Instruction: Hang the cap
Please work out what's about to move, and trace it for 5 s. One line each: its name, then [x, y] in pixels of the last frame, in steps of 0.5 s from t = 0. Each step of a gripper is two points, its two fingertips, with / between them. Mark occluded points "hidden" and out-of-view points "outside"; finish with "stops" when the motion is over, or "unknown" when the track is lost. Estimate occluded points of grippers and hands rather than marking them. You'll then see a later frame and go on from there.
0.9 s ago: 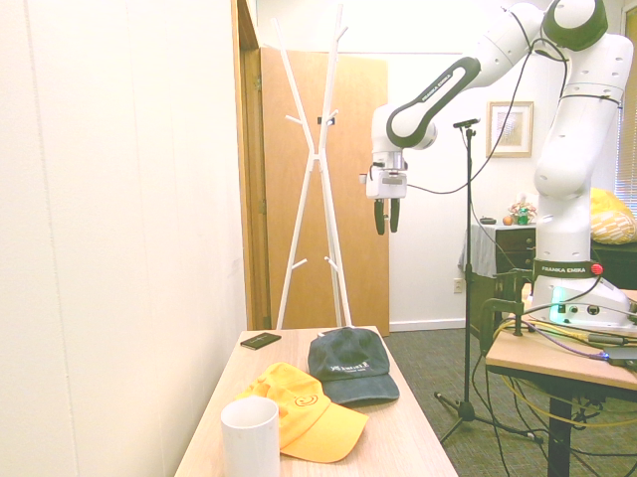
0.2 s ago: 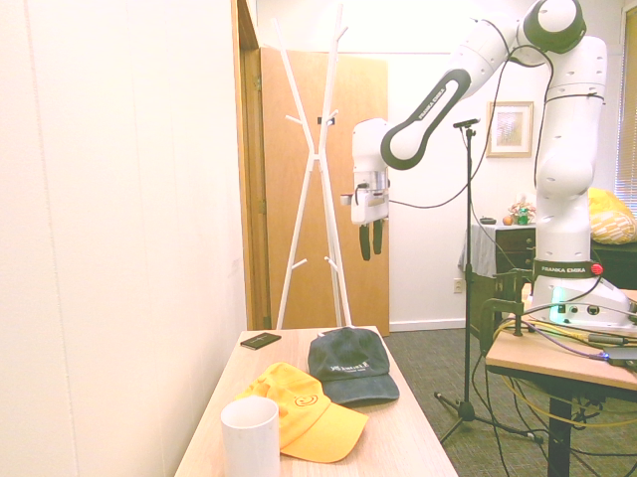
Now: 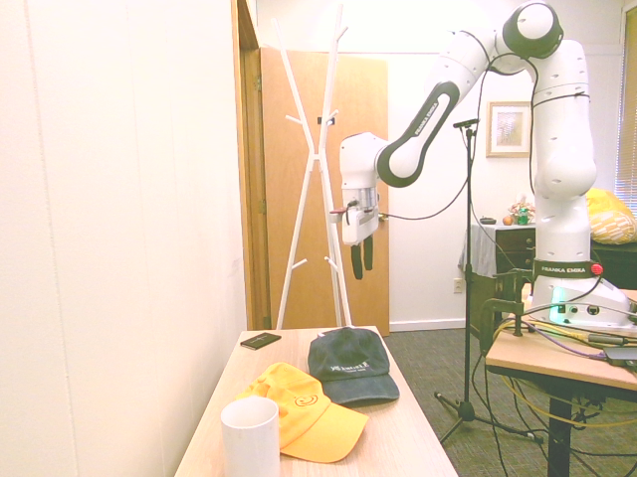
dark green baseball cap: [351, 366] [351, 366] [351, 366] [351, 366] [350, 365] [341, 341] [321, 283] [316, 207] [315, 130] [319, 109] [322, 135]
robot gripper: [359, 279]/[369, 269] [354, 313]/[361, 299] [350, 339]/[354, 323] [347, 345]/[350, 333] [345, 340]/[347, 335] [340, 315]/[340, 312] [325, 256]/[325, 253] [320, 186]/[320, 183] [317, 116]/[317, 114] [318, 96]/[318, 94] [314, 122]/[314, 120]

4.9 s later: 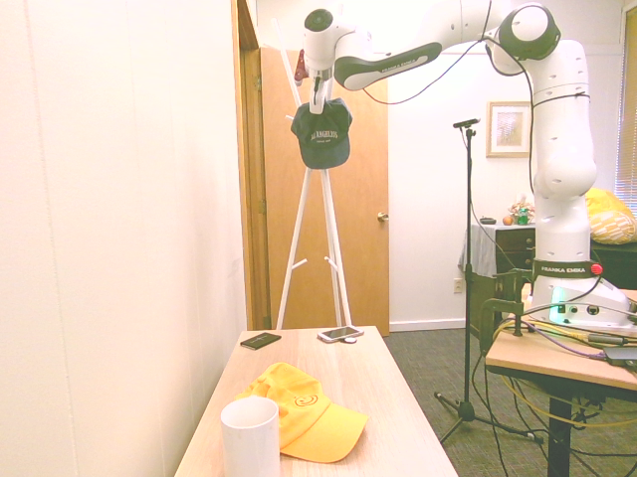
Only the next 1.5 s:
dark green baseball cap: [322, 133] [322, 141] [322, 144] [322, 147]
robot gripper: [315, 120]/[315, 118] [314, 128]/[314, 126] [313, 132]/[315, 122] [312, 136]/[316, 116]

